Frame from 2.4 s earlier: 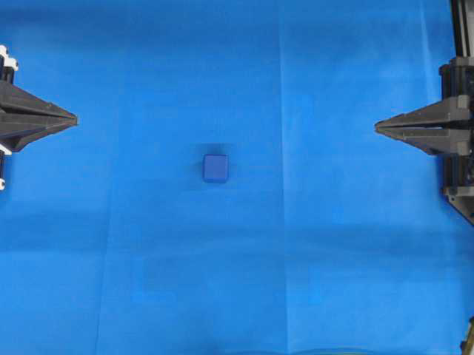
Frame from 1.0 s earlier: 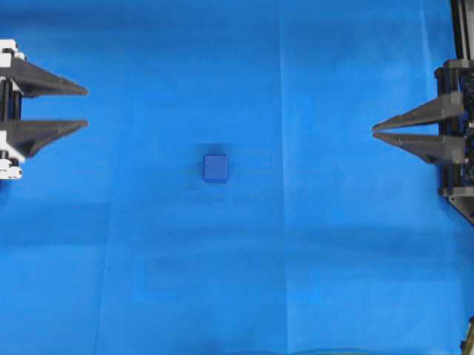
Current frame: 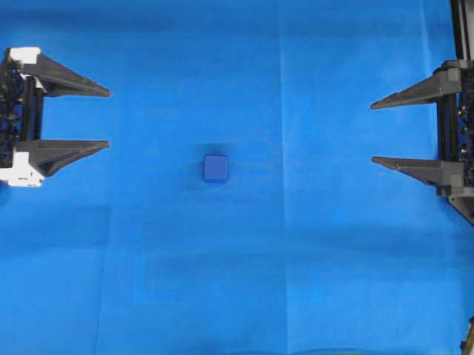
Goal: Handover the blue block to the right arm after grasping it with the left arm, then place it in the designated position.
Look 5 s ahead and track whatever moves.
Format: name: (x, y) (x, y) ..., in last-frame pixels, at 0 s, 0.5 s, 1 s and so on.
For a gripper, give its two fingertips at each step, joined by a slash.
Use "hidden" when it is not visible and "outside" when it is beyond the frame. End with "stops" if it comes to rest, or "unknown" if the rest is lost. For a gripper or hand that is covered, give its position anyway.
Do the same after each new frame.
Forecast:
left gripper: (110, 94)/(110, 144) (175, 93)/(175, 144) (202, 103)/(203, 151) (224, 114)/(225, 160) (218, 126)/(219, 172) (218, 126)/(219, 172) (218, 128)/(220, 172) (222, 135)/(223, 178) (224, 145)/(225, 188) (220, 149)/(221, 191) (220, 151)/(221, 191)
right gripper: (370, 106)/(371, 159) (370, 106)/(371, 159) (370, 105)/(371, 158) (369, 104)/(371, 158) (369, 104)/(369, 158) (368, 105)/(369, 158) (368, 105)/(369, 158) (366, 106)/(368, 158) (363, 107)/(365, 159) stops

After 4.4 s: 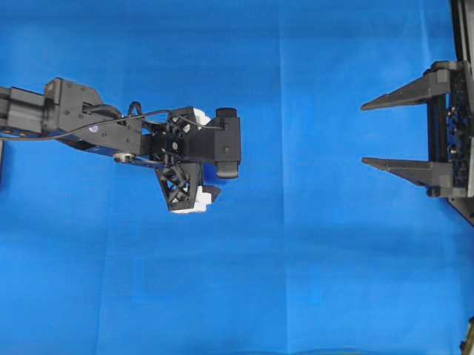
blue block: (216, 169) (216, 169) (215, 168) (214, 166) (213, 159) (211, 147) (209, 140) (209, 138) (209, 138) (211, 133) (211, 129)
left gripper: (220, 149)/(221, 191) (220, 150)/(221, 192) (220, 153)/(221, 185) (219, 152)/(220, 181) (216, 144)/(217, 175) (215, 131)/(217, 165) (214, 122)/(216, 158) (214, 121)/(216, 157) (214, 121)/(216, 157) (217, 114)/(220, 154) (217, 108)/(223, 151)

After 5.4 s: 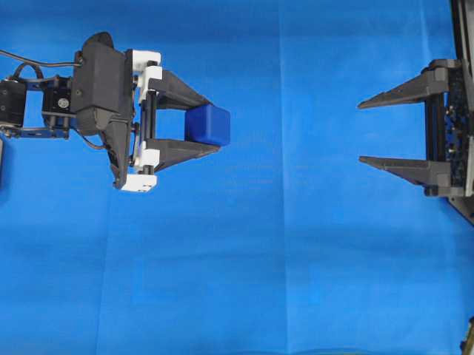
right gripper: (358, 106)/(358, 158) (358, 106)/(358, 158) (359, 106)/(358, 148) (360, 106)/(357, 139) (360, 106)/(356, 134) (359, 108)/(355, 134) (358, 109)/(355, 133) (352, 110)/(349, 134) (313, 114)/(315, 137) (274, 119)/(281, 140) (241, 122)/(253, 141)

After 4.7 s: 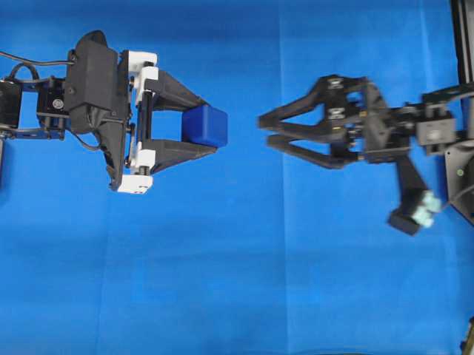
blue block: (204, 126) (204, 126) (203, 126) (203, 126) (202, 127) (207, 127) (242, 124) (283, 121) (286, 124) (297, 127) (302, 127)
left gripper: (209, 104)/(218, 149) (209, 104)/(217, 150) (208, 104)/(217, 150) (208, 104)/(216, 151) (209, 103)/(216, 158) (209, 103)/(215, 162) (200, 106)/(202, 161) (189, 109)/(187, 160) stops
right gripper: (258, 121)/(267, 141) (229, 122)/(244, 141) (200, 124)/(221, 141) (183, 124)/(208, 141) (182, 123)/(208, 141) (186, 122)/(212, 142) (223, 119)/(246, 141) (265, 115)/(286, 140) (267, 112)/(285, 147) (281, 108)/(287, 151) (287, 106)/(289, 151)

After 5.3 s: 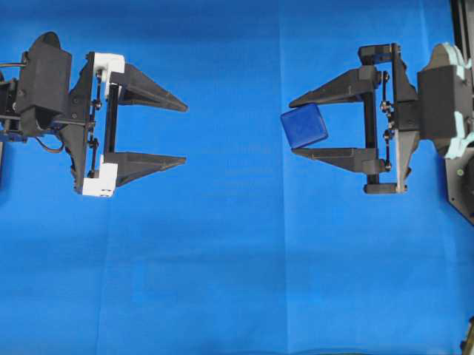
blue block: (304, 126) (304, 126) (310, 131) (317, 137) (322, 142) (321, 143) (313, 147) (275, 165) (240, 170) (229, 171) (223, 171)
right gripper: (289, 105)/(291, 150) (289, 105)/(291, 150) (296, 112)/(297, 155) (303, 118)/(304, 160) (309, 124)/(309, 164) (307, 125)/(307, 165) (300, 130)/(301, 169) (264, 150)/(265, 185) (229, 157)/(231, 189) (219, 158)/(219, 189) (213, 157)/(213, 187)

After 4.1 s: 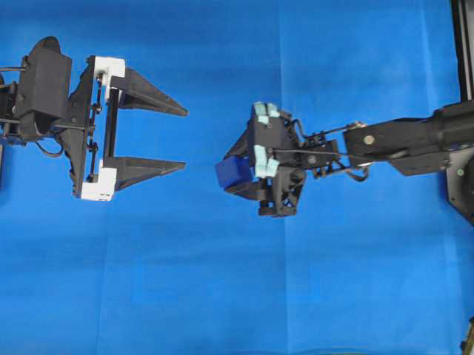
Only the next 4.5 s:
blue block: (233, 172) (228, 171) (222, 171) (220, 169) (229, 169) (237, 170) stops
right gripper: (223, 158)/(224, 190) (217, 158)/(218, 188) (212, 157)/(212, 187) (210, 152)/(209, 186) (218, 140)/(215, 178) (231, 126)/(228, 169) (266, 105)/(261, 152) (292, 88)/(288, 138) stops

